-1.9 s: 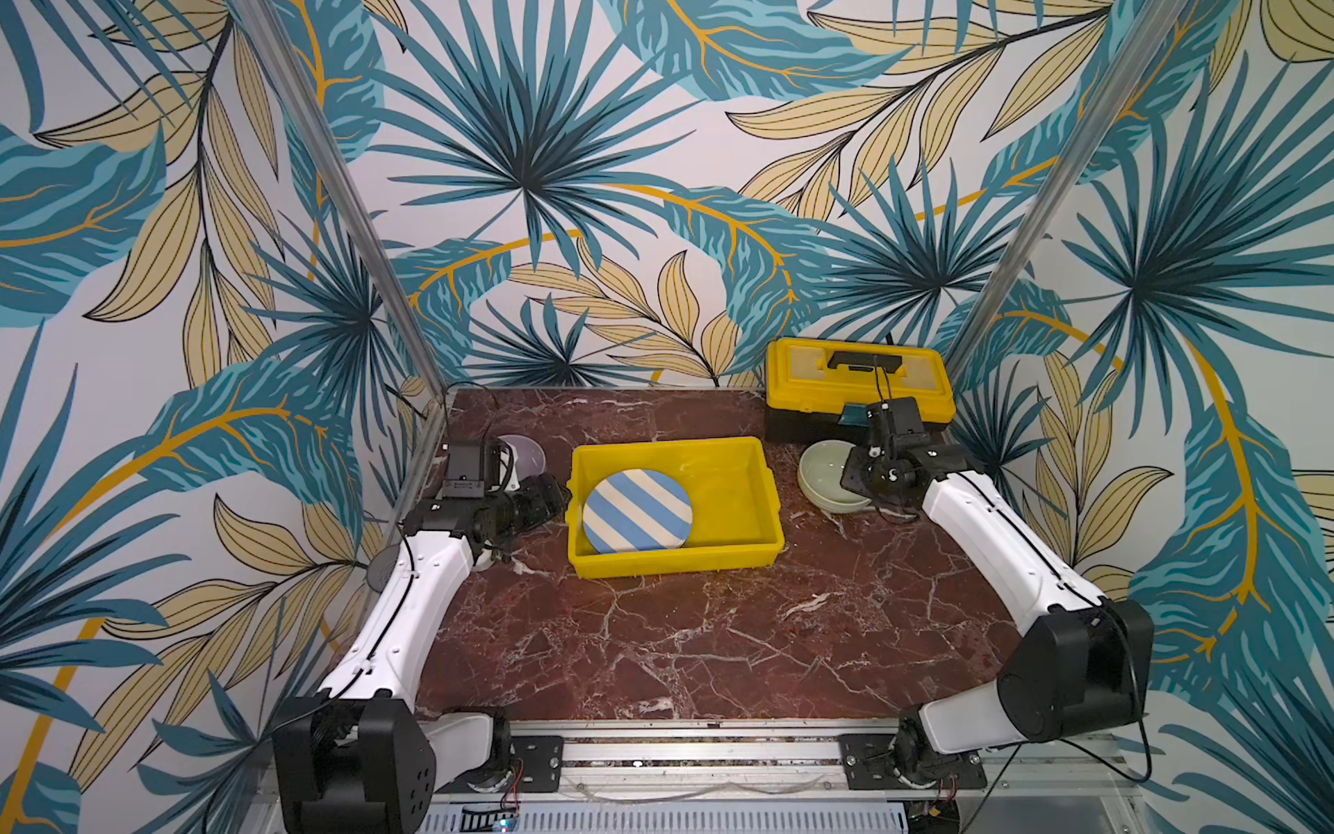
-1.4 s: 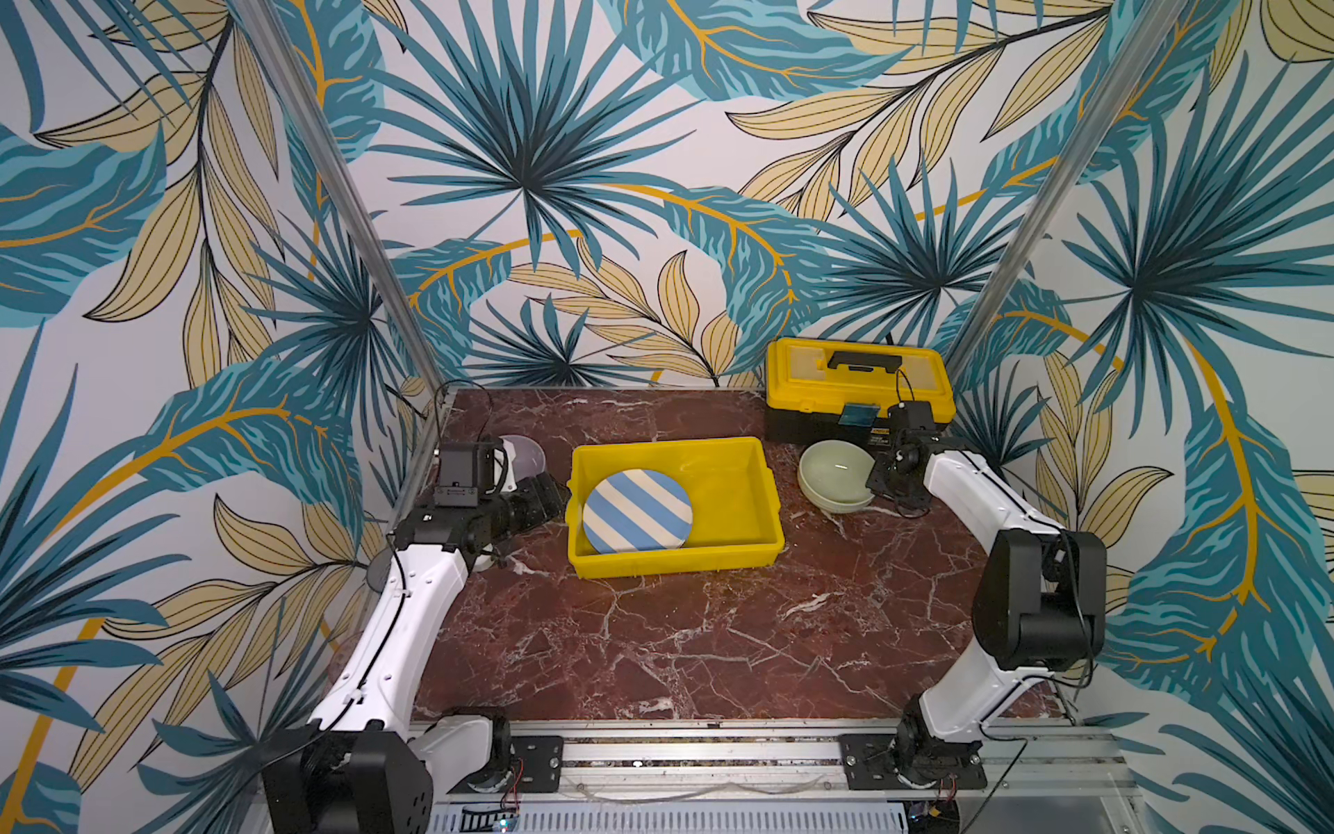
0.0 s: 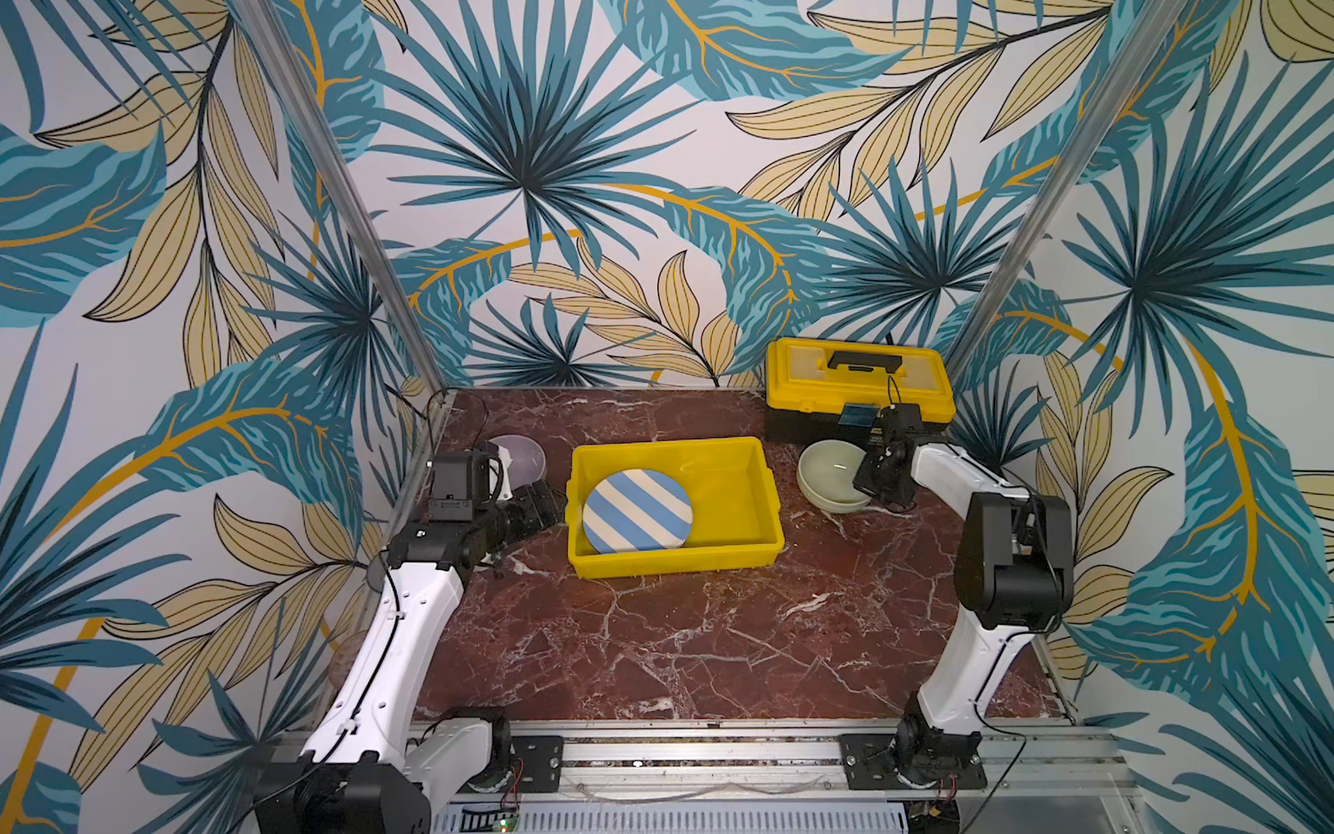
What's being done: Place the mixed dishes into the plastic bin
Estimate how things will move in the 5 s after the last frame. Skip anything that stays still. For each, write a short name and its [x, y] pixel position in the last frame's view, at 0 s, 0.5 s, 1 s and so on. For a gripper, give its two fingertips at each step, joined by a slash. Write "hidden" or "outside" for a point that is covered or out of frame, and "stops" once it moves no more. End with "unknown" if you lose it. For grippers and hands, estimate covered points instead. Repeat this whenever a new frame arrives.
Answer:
pale green bowl: [836, 477] [834, 482] [837, 476] [824, 466] [784, 456] [732, 460] [686, 466] [661, 477] [648, 484] [640, 489] [638, 490]
robot's right gripper: [869, 491]/[873, 493] [871, 501]/[874, 503] [875, 492]/[878, 494] [866, 484]/[869, 486] [823, 461]/[827, 462] [767, 462]/[770, 463] [720, 464]/[723, 464] [697, 475]/[701, 475] [680, 485]/[683, 485] stops

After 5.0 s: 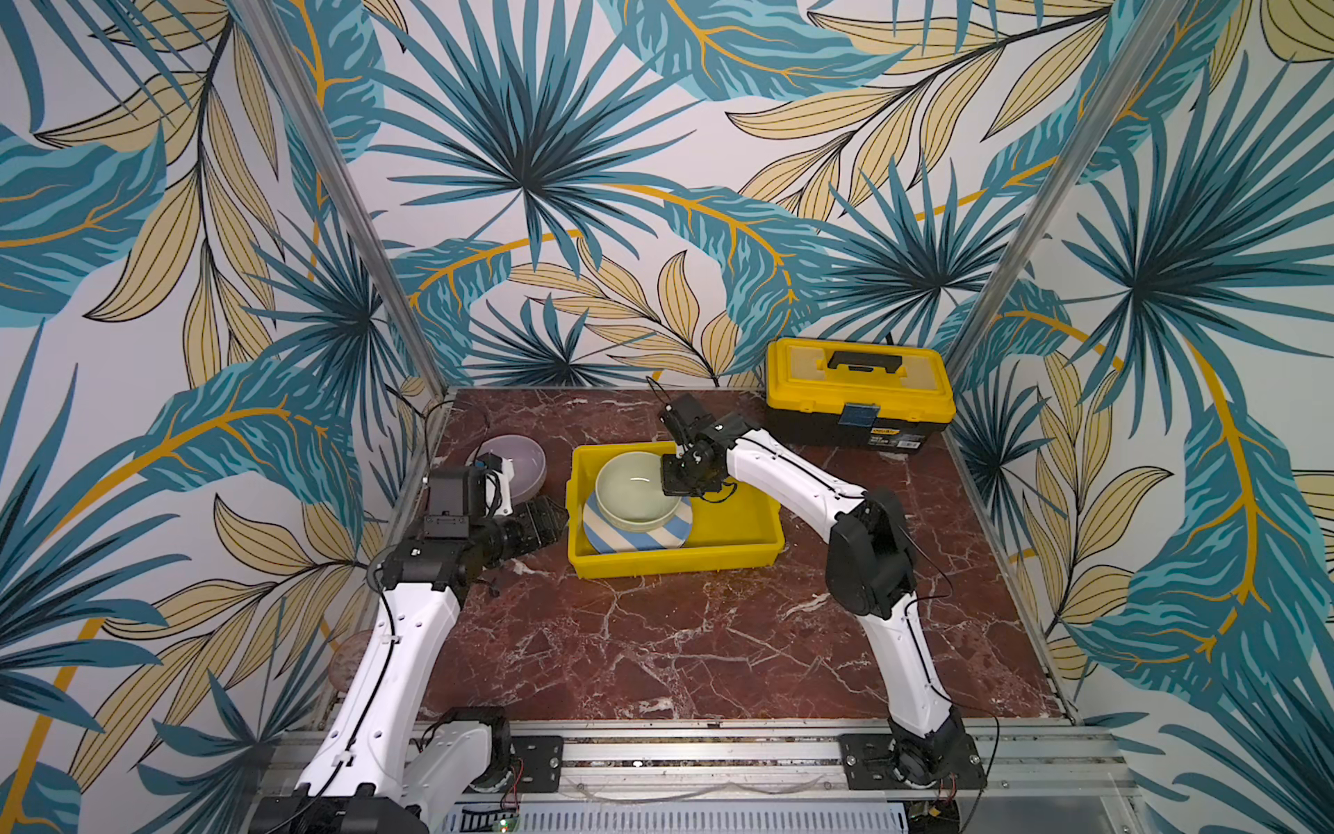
robot's left gripper: [528, 529]/[566, 514] [526, 530]/[565, 515] [524, 530]/[563, 515] [506, 506]/[545, 490] [471, 466]/[505, 451] [458, 468]/[487, 455] [455, 471]/[479, 462] [465, 484]/[484, 477] stops
robot's right gripper: [673, 488]/[677, 488] [665, 482]/[673, 482] [661, 480]/[675, 481] [674, 459]/[697, 459] [703, 475]/[734, 473] [713, 496]/[745, 493] stops

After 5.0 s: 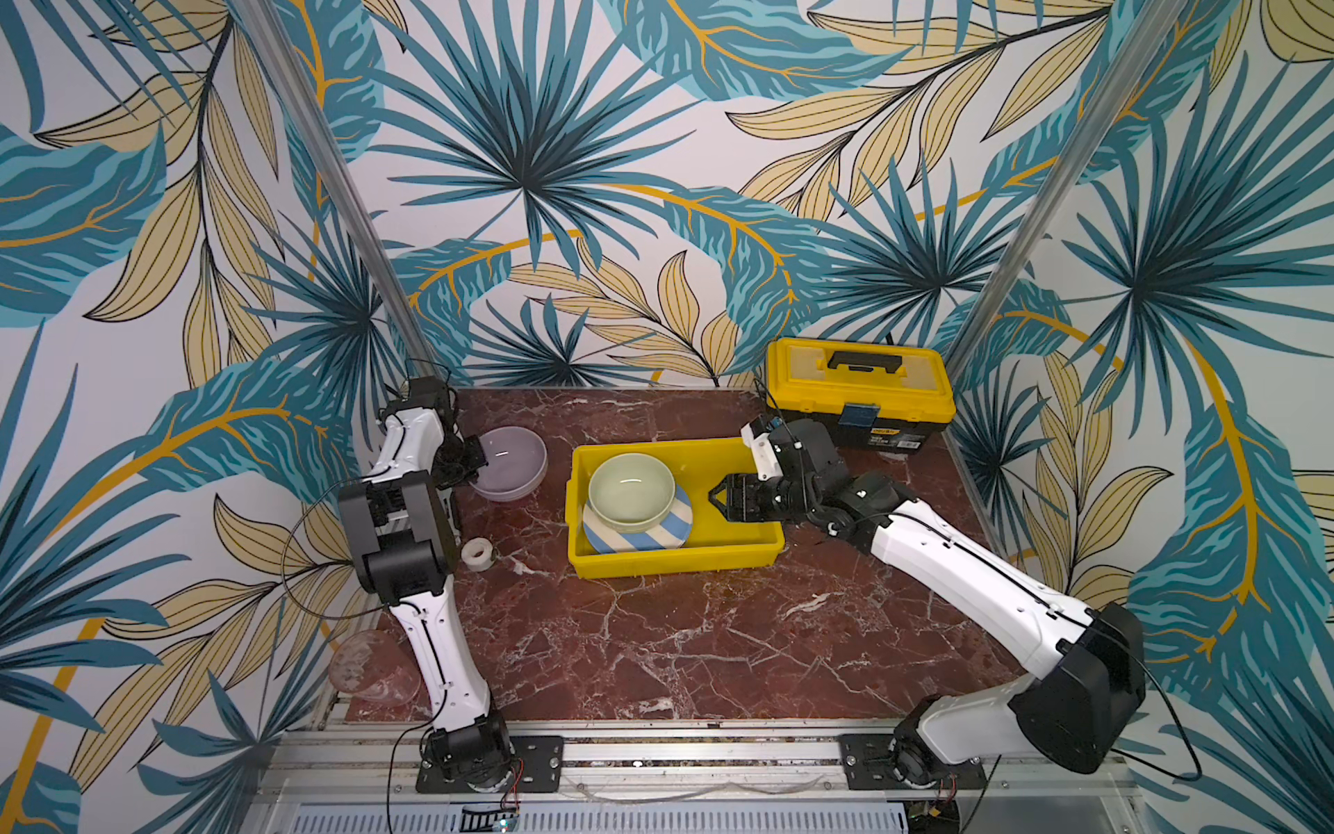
lilac bowl: [507, 463] [508, 436] [529, 427] [588, 437] [626, 461] [628, 469] [630, 475] stops
robot's left gripper: [472, 480]/[475, 479] [470, 454]/[473, 453] [494, 443]/[498, 442] [551, 447]/[554, 446] [588, 474]/[591, 474] [586, 482]/[590, 482] [591, 481]/[594, 480] stops

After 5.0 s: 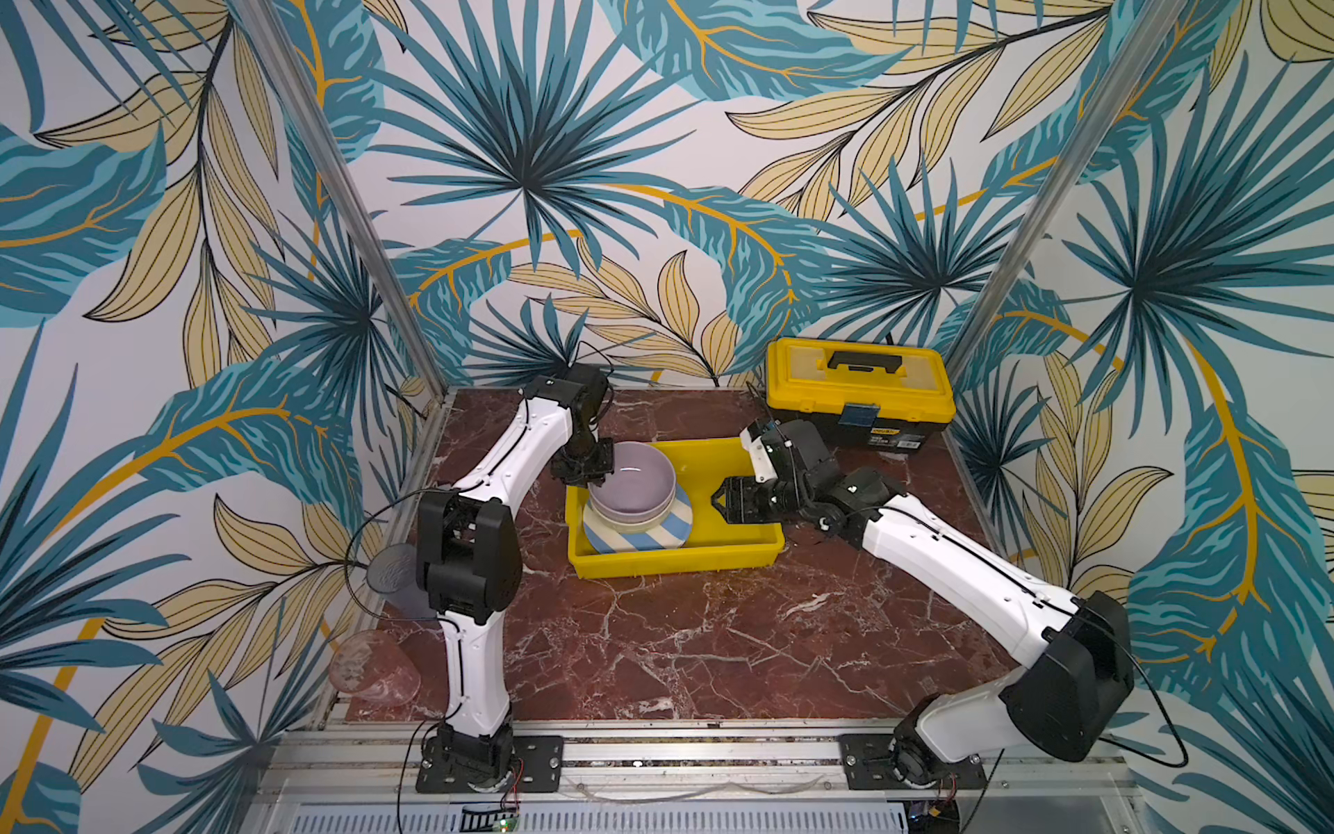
robot's left gripper: [592, 486]/[603, 485] [590, 479]/[602, 478] [590, 476]/[598, 475] [591, 479]/[594, 478] [584, 478]/[600, 477] [523, 485]/[548, 480] [446, 537]/[474, 526] [416, 569]/[443, 557] [400, 571]/[421, 559] [416, 565]/[429, 558] [428, 560]/[430, 559]
robot's right gripper: [713, 500]/[745, 499] [712, 501]/[744, 500] [710, 500]/[741, 499] [709, 500]/[741, 500] [709, 500]/[741, 500] [706, 500]/[738, 500] [697, 499]/[728, 497] [693, 490]/[722, 486] [682, 485]/[711, 481] stops

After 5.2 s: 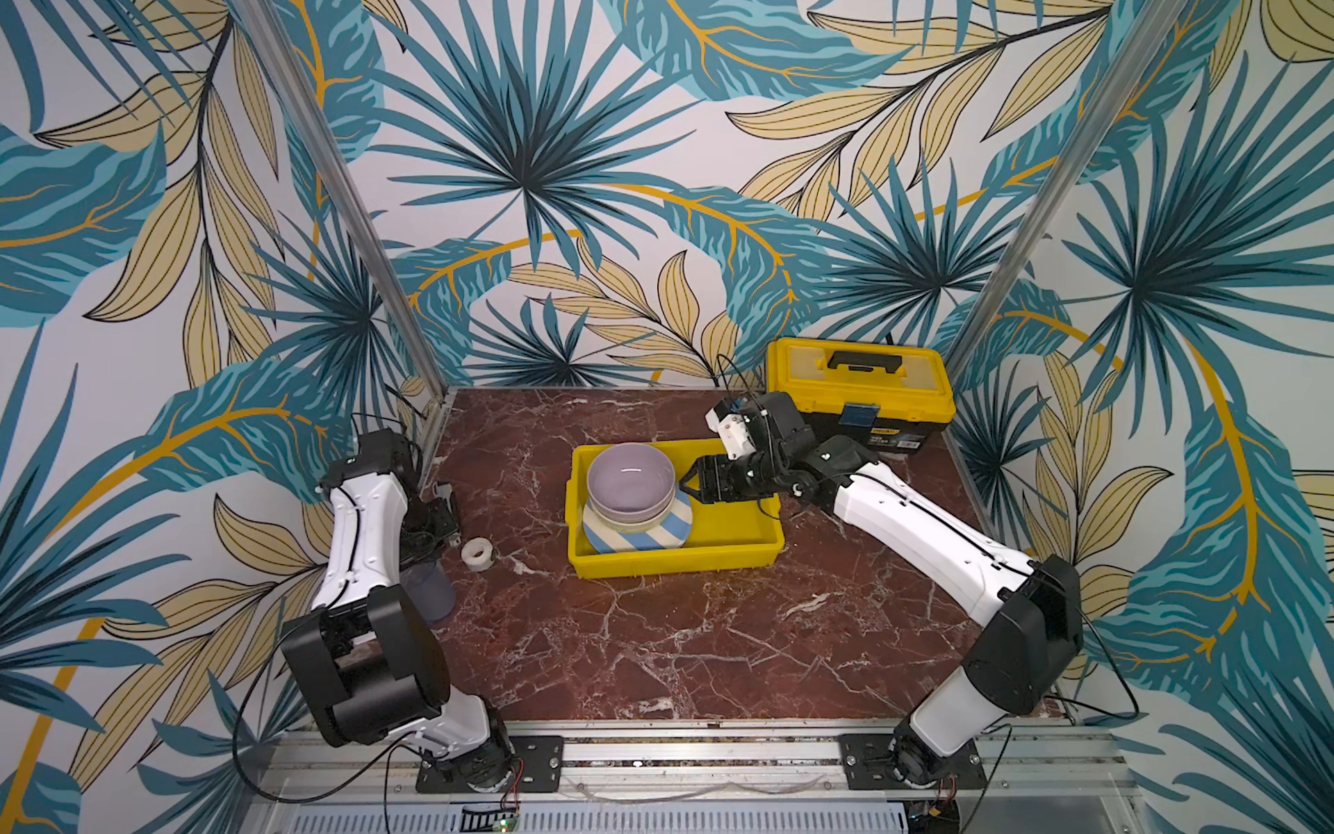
translucent grey cup: [427, 586] [482, 569] [536, 553] [538, 567] [538, 582] [553, 588] [560, 590] [561, 590] [561, 590] [563, 588] [589, 557]
robot's left gripper: [438, 556]/[440, 555] [491, 531]/[493, 530] [550, 533]/[552, 532] [556, 552]/[558, 552] [562, 564]/[564, 564] [575, 567]/[577, 567] [578, 573]/[600, 573] [554, 553]/[577, 550] [513, 572]/[535, 567] [533, 584]/[543, 581] [552, 567]/[554, 566]

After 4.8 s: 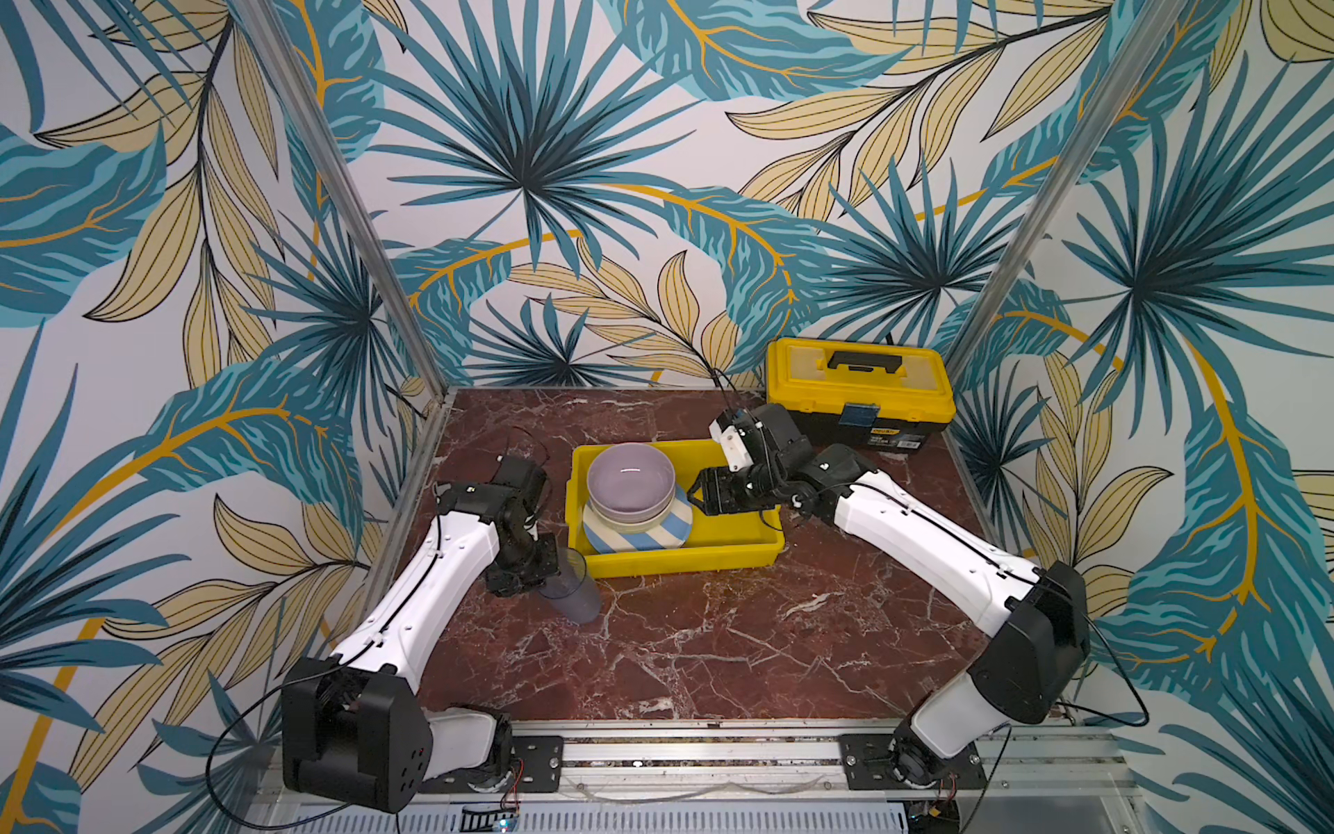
translucent grey cup: [567, 586] [621, 513] [641, 497] [661, 482] [680, 467] [692, 466] [706, 461] [730, 434] [736, 450] [738, 457] [740, 461]
robot's left gripper: [541, 586]/[544, 586] [591, 517]/[594, 517] [637, 472]/[639, 472] [658, 465]/[661, 465] [664, 462]/[667, 462] [665, 464]/[673, 465] [663, 468]/[682, 469] [606, 475]/[638, 475] [569, 492]/[612, 491] [560, 499]/[605, 496] [552, 504]/[597, 500]
robot's right gripper: [689, 496]/[718, 493] [664, 485]/[690, 473] [674, 474]/[704, 459] [693, 451]/[717, 444] [698, 448]/[714, 444] [704, 453]/[714, 450] [716, 456]/[718, 456] [758, 429]/[760, 429] [757, 442]/[759, 442] stops

